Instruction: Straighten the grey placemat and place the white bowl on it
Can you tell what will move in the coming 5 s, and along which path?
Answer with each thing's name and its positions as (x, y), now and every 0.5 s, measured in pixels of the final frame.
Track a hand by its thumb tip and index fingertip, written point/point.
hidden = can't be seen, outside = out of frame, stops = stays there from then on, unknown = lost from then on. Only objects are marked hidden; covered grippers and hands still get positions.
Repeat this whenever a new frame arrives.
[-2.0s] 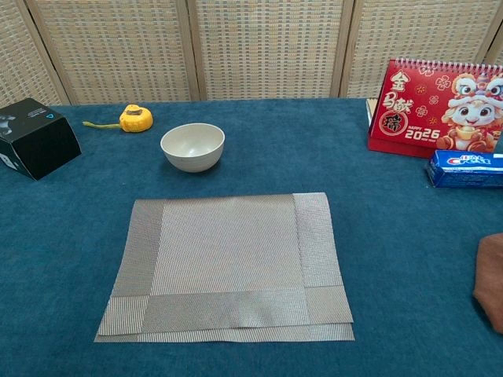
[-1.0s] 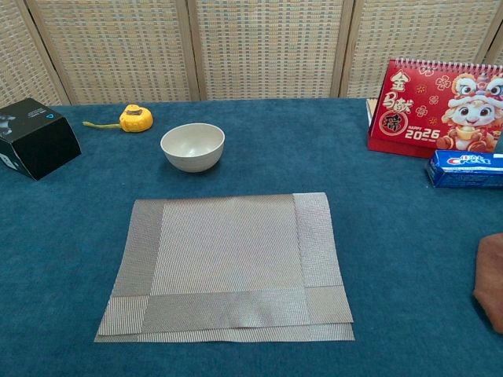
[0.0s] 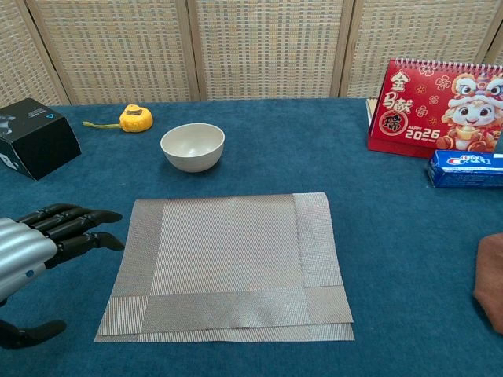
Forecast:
grey woven placemat: (228, 267) (228, 267) (229, 266) (232, 261) (230, 264) (225, 264) (205, 252) (194, 229) (184, 216) (179, 210) (179, 212)
left robot hand: (64, 325)/(123, 248) (85, 330)/(139, 254) (101, 334)/(153, 263) (121, 318)/(166, 262) (129, 305)/(154, 279) (123, 283)/(137, 263) (93, 198)/(101, 188) (95, 141)/(97, 131) (93, 144)/(96, 119) (90, 127)/(87, 59) outside

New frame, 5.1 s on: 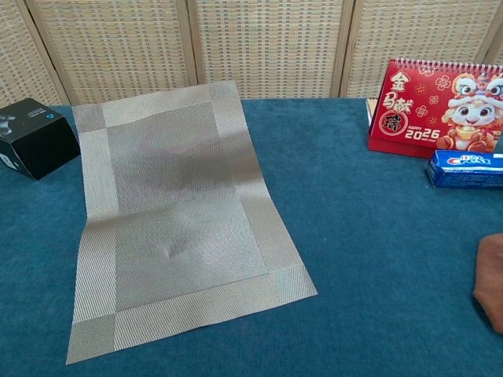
right robot hand: outside outside (483, 309)/(417, 202) (403, 324)/(351, 240) (353, 309)/(317, 236) (311, 304)/(286, 242) (294, 294)/(272, 231) (274, 276)/(259, 229) (269, 276)/(266, 247) (273, 262)/(273, 250) (283, 249)/(283, 241)

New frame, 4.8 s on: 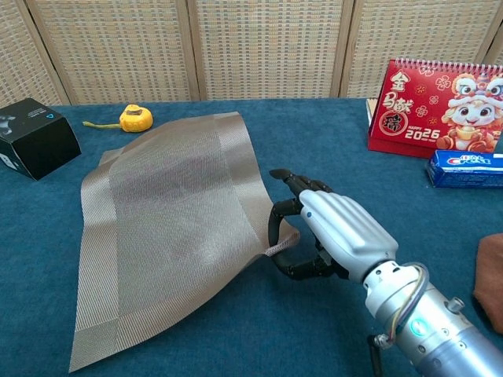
grey woven placemat: (176, 219) (183, 221) (237, 223) (303, 226) (340, 220) (358, 223) (362, 226) stops
left robot hand: outside outside outside outside outside outside outside (6, 196)/(46, 96) (96, 215)/(138, 141) (168, 234)/(208, 178) (195, 230)/(227, 192)
right robot hand: (273, 254)/(273, 246) (299, 242)/(299, 234) (373, 199)/(370, 189) (451, 157)/(439, 147) (483, 147)/(463, 134) (500, 146)/(481, 88) outside outside outside outside outside

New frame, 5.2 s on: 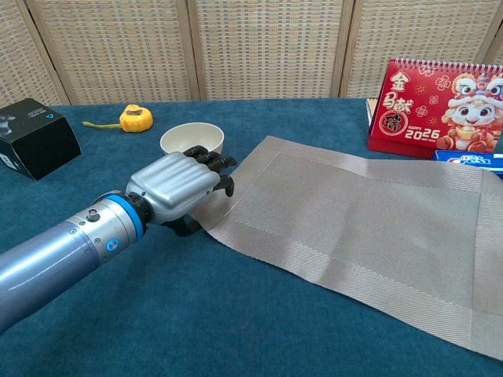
grey woven placemat: (364, 225) (360, 225) (344, 228) (301, 251) (268, 276) (260, 285) (260, 290) (252, 292) stops
white bowl: (192, 146) (192, 146) (192, 146) (181, 149) (162, 155) stops
left robot hand: (201, 224)/(229, 195) (205, 218)/(208, 217) (192, 213)/(195, 212) (136, 255)/(142, 253) (86, 302)/(94, 299) (76, 334)/(84, 332) (75, 362)/(81, 362) (35, 375)/(129, 284) (35, 357)/(119, 244) (47, 249)/(107, 164) (114, 175)/(129, 148)

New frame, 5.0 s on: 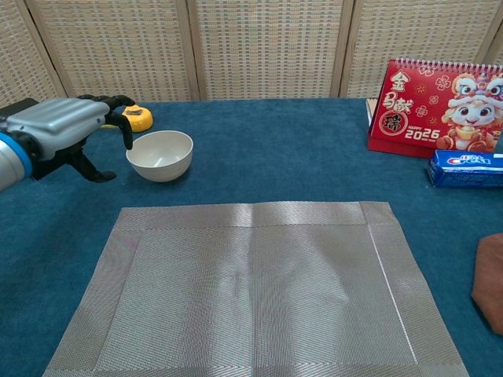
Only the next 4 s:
white bowl: (160, 156) (160, 156) (161, 156) (168, 157) (178, 161) (199, 182) (247, 212) (288, 258) (245, 258)
left robot hand: (114, 175)/(129, 148) (134, 180)/(147, 158) (144, 178)/(152, 166) (145, 165)/(152, 158) (148, 152)/(156, 147) (170, 164)/(179, 156) (214, 199)/(229, 187) (250, 259)/(267, 247) (193, 258)/(241, 194)

